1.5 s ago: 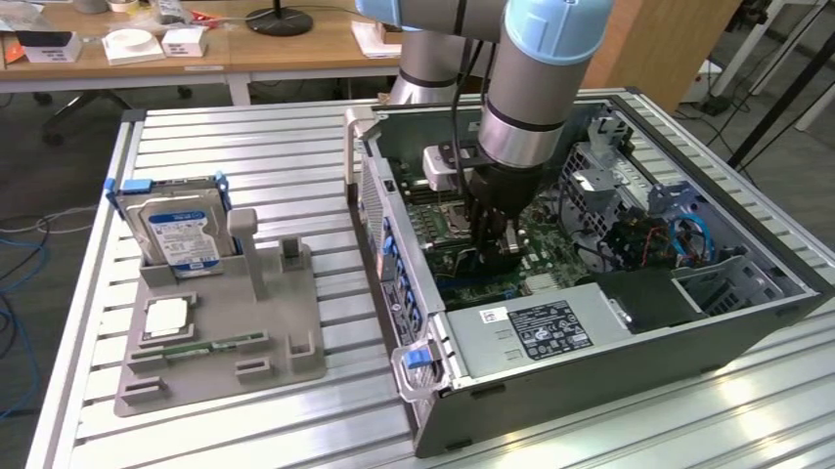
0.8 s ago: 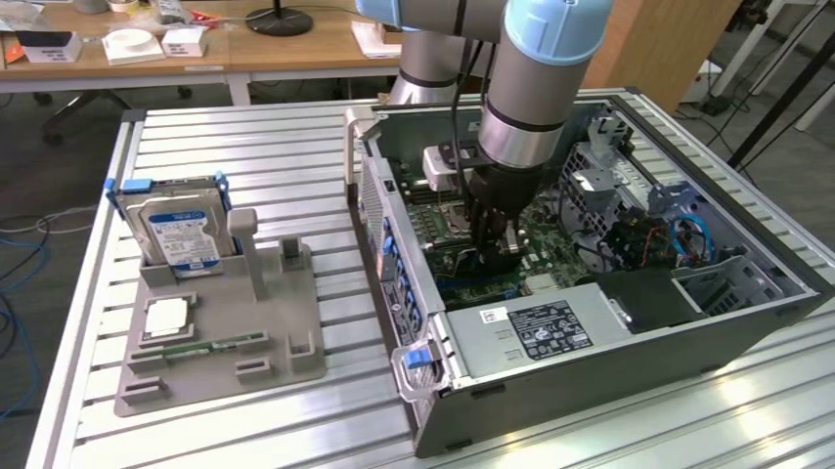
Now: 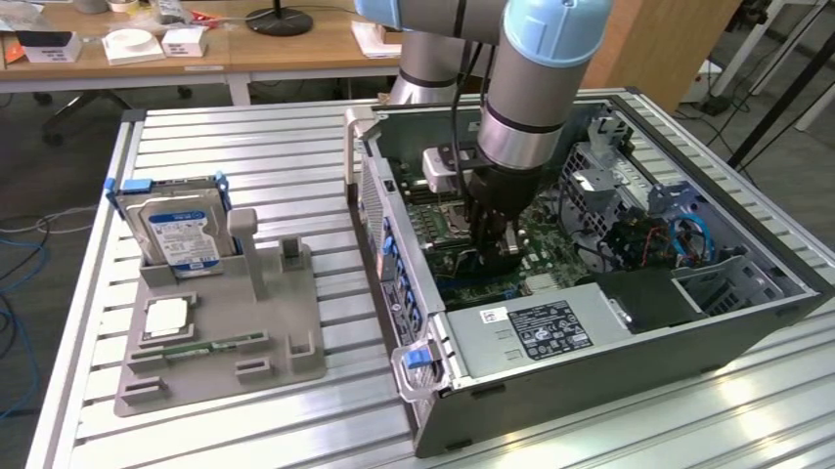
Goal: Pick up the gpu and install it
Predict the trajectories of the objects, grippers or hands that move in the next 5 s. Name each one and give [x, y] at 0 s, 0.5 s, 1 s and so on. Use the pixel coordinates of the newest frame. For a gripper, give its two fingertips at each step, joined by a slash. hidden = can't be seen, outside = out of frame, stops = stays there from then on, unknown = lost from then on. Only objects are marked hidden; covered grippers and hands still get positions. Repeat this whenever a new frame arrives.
gripper: [474, 260]/[478, 270] [473, 261]/[477, 271] [473, 261]/[477, 271] [473, 261]/[477, 271] [472, 260]/[477, 272] [471, 254]/[480, 277] [469, 247]/[483, 282] [468, 240]/[486, 285] stops

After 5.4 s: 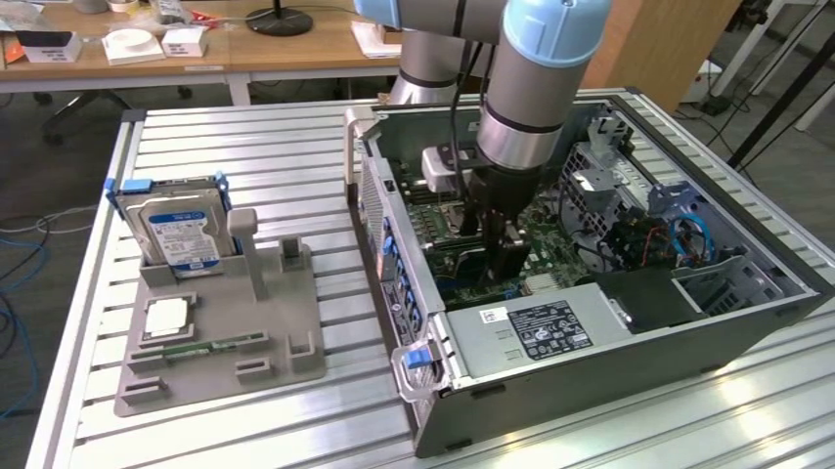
gripper: [468, 238]/[487, 283] [469, 237]/[487, 281] [470, 234]/[488, 279] [470, 231]/[489, 276] [471, 228]/[490, 273] [473, 223]/[492, 269] [473, 223]/[492, 268] [474, 231]/[488, 265] [476, 238]/[485, 260] [478, 244]/[483, 255] [480, 249]/[480, 249]

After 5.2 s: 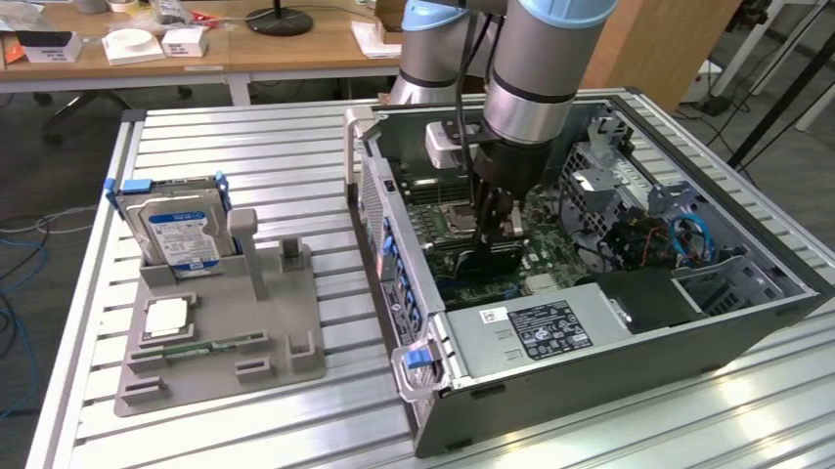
gripper: [480, 249]/[480, 249] [480, 249]/[480, 249] [480, 249]/[480, 249] [480, 250]/[480, 250] [479, 253]/[479, 254] [479, 251]/[479, 252] [481, 246]/[481, 247] [479, 244]/[479, 245] [473, 245]/[473, 245] [466, 245]/[466, 246] [461, 244]/[462, 244]

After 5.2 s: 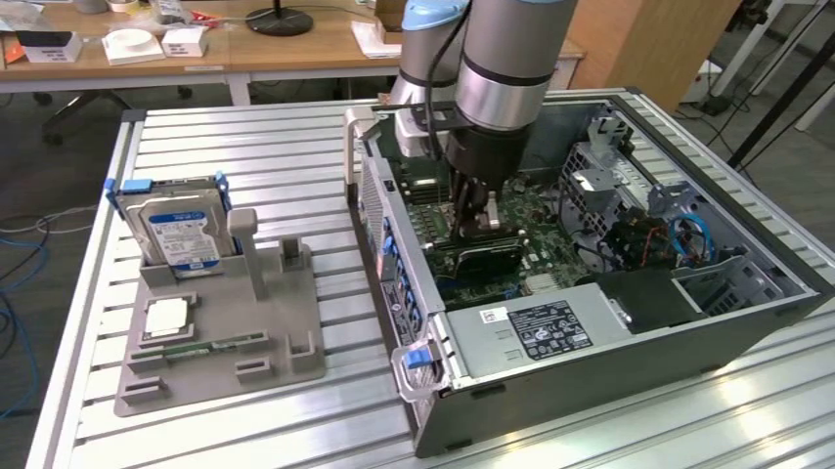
gripper: [459, 244]/[459, 244] [455, 243]/[455, 243] [449, 242]/[449, 242] [441, 243]/[441, 243] [434, 244]/[434, 244] [429, 244]/[429, 245] [427, 243]/[427, 243] [424, 242]/[424, 242] stops

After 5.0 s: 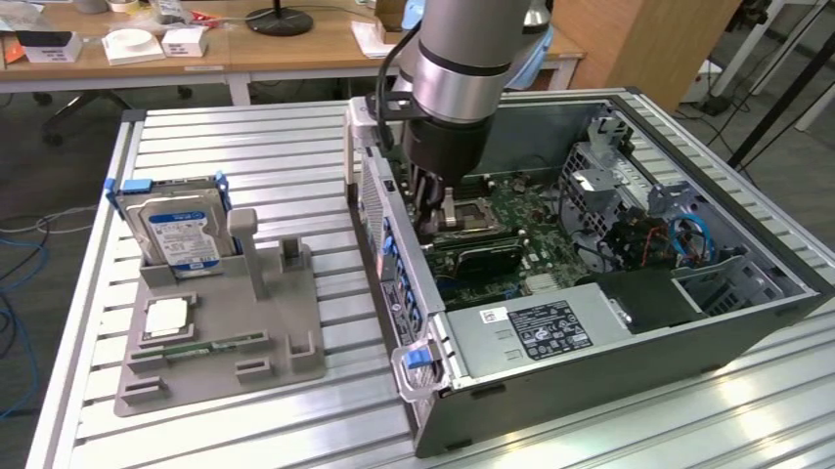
gripper: [420, 243]/[420, 243] [419, 244]/[420, 244] [419, 245]/[419, 245] [419, 244]/[419, 245] [419, 241]/[419, 242] [418, 241]/[418, 242] [417, 241]/[417, 241] [417, 242]/[417, 242] [417, 245]/[417, 245] [424, 244]/[424, 244] [438, 241]/[438, 242]

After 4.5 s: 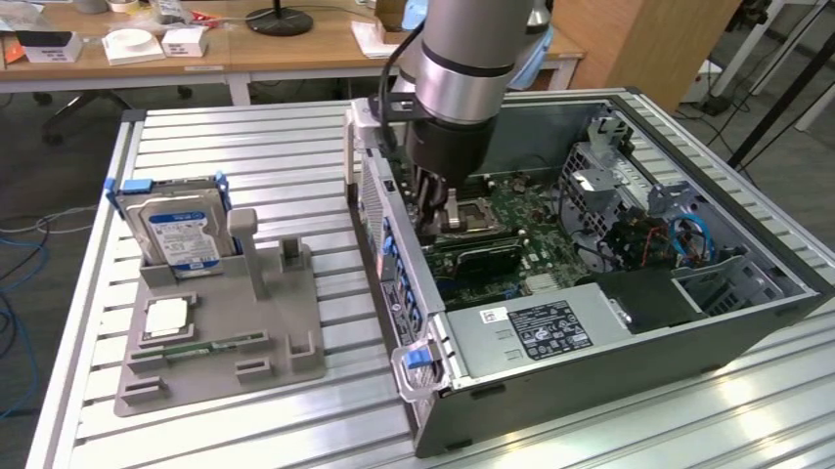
gripper: [424, 244]/[424, 244] [438, 241]/[438, 242] [455, 239]/[455, 239] [471, 237]/[471, 238] [483, 240]/[484, 240] [485, 241]/[486, 242] [485, 242]/[485, 243] [484, 247]/[484, 247] [482, 252]/[482, 252] stops

